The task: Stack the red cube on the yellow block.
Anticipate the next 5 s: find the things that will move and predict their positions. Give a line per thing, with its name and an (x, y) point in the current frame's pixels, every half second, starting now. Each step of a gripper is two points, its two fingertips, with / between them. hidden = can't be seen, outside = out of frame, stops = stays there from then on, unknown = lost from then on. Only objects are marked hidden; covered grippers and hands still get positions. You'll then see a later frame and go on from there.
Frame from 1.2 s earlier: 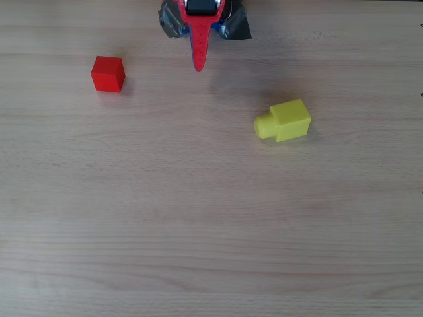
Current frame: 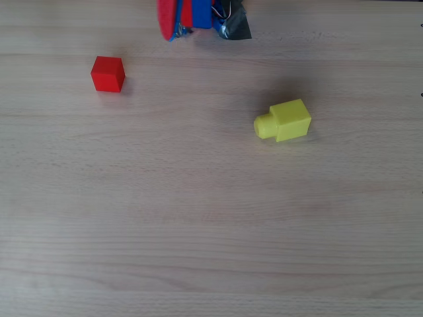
red cube: (108, 74) (108, 74) (108, 74) (108, 74) (108, 74) (107, 74) (105, 70) (104, 71) (112, 74) (179, 75) (246, 77)
red and blue gripper: (168, 40)/(171, 41) (127, 51)/(136, 44) (103, 65)/(125, 42) (105, 61)/(120, 30) (95, 61)/(107, 31) (100, 77)/(112, 46) (106, 85)/(114, 56) (104, 80)/(112, 57) (113, 79)/(123, 58) (186, 76)/(184, 57) (258, 78)/(245, 57)

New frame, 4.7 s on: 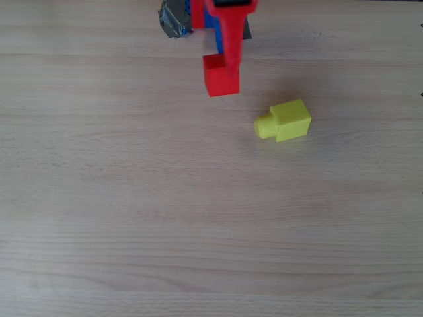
red cube: (221, 75) (262, 78) (275, 90) (289, 95) (295, 98) (296, 101) (297, 104) stops
red and blue gripper: (232, 75)/(222, 55) (276, 80)/(261, 59) (291, 92)/(273, 71) (305, 98)/(286, 76) (311, 100)/(290, 78) (310, 103)/(288, 80) (310, 106)/(287, 83) (290, 69)/(269, 54) (228, 34)/(222, 31) (204, 49)/(203, 48) (197, 68)/(197, 67)

